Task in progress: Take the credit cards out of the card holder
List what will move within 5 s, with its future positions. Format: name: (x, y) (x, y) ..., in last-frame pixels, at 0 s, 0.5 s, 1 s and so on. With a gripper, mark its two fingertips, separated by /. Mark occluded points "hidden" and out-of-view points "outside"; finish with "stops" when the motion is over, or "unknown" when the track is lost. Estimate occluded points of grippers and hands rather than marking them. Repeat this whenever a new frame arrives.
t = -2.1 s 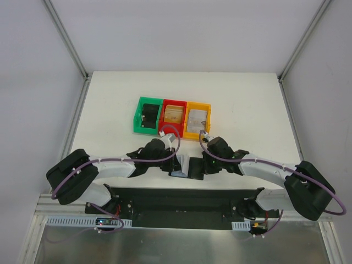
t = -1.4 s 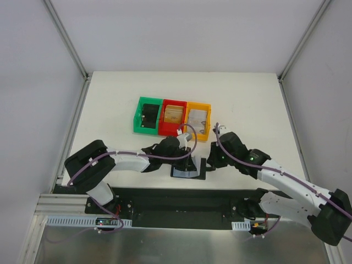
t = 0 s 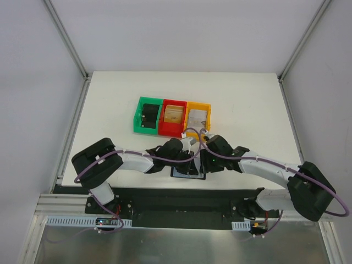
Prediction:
robot's left gripper: (197, 173)/(199, 173) (186, 165)/(190, 166) (173, 166)/(181, 167) (173, 166)/(181, 167) (176, 166)/(183, 167) (178, 168)/(186, 169) (183, 169)/(188, 171) (184, 168)/(188, 169) (183, 164)/(187, 165) (187, 170)/(188, 170) (184, 167)/(185, 167)
robot's right gripper: (201, 171)/(209, 169) (202, 170)/(207, 170) (202, 170)/(207, 170) (202, 170)/(207, 170) (202, 170)/(207, 170) (202, 170)/(207, 170) (202, 170)/(207, 170) (208, 168)/(216, 166) (203, 163)/(205, 162) (205, 172)/(205, 172) (203, 172)/(203, 172)

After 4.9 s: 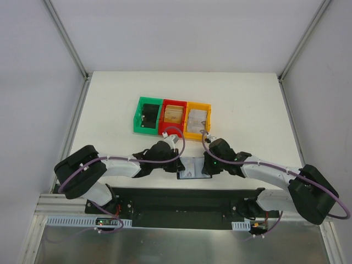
robot's right gripper: (202, 172)/(202, 172) (204, 167)/(209, 166) (191, 165)/(196, 165) (191, 165)/(195, 165) stops

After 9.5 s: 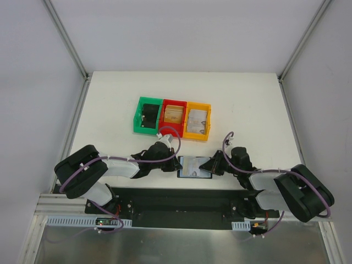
silver credit card: (195, 167) (195, 167) (195, 167) (194, 166) (194, 166) (197, 167) (201, 168) (204, 162) (206, 155) (206, 155) (201, 171)
robot's left gripper: (182, 166)/(182, 166) (182, 166)/(182, 166) (182, 166)/(183, 166) (183, 166)/(183, 166) (183, 166)/(183, 166) (183, 166)/(183, 166) (181, 165)/(182, 165) (177, 165)/(184, 165) (172, 158)/(184, 159) (167, 144)/(180, 149) (181, 153)/(184, 166)
robot's right gripper: (199, 166)/(200, 167) (197, 165)/(200, 167) (196, 164)/(198, 166) (195, 164)/(196, 165) (196, 164)/(196, 164) (197, 165)/(197, 165) (202, 165)/(202, 165) (205, 164)/(205, 164) (209, 154)/(209, 154) (210, 154)/(210, 154) (203, 170)/(203, 170)

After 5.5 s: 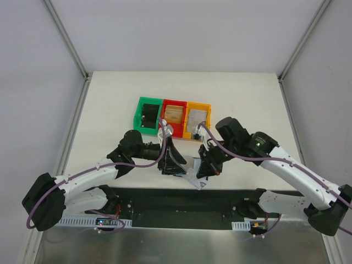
silver credit card: (195, 179) (195, 178) (195, 176) (195, 171) (195, 171) (195, 171) (196, 172) (199, 148) (199, 123) (196, 118) (196, 116)
robot's left gripper: (187, 163)/(186, 171) (189, 172)/(189, 174) (189, 173)/(189, 173) (190, 168)/(190, 168) (189, 168)/(189, 168) (189, 168)/(189, 168) (190, 168)/(190, 170) (172, 154)/(173, 166) (167, 154)/(172, 164) stops
robot's right gripper: (197, 176)/(197, 176) (196, 175)/(196, 175) (197, 171)/(198, 168) (194, 168)/(195, 166) (196, 168)/(197, 167) (196, 169)/(197, 167) (197, 168)/(197, 168) (203, 145)/(203, 145) (199, 126)/(199, 126) (203, 122)/(203, 122) (199, 116)/(199, 116)

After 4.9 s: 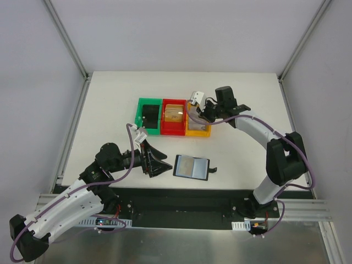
robot's right gripper: (199, 116)/(199, 116) (198, 115)/(198, 115) (199, 120)/(199, 120) (197, 121)/(197, 121) (197, 121)/(197, 121) (199, 119)/(199, 119) (199, 118)/(199, 118) (200, 115)/(200, 114) (199, 111)/(199, 109) (201, 96)/(203, 92) (185, 141)/(199, 130)

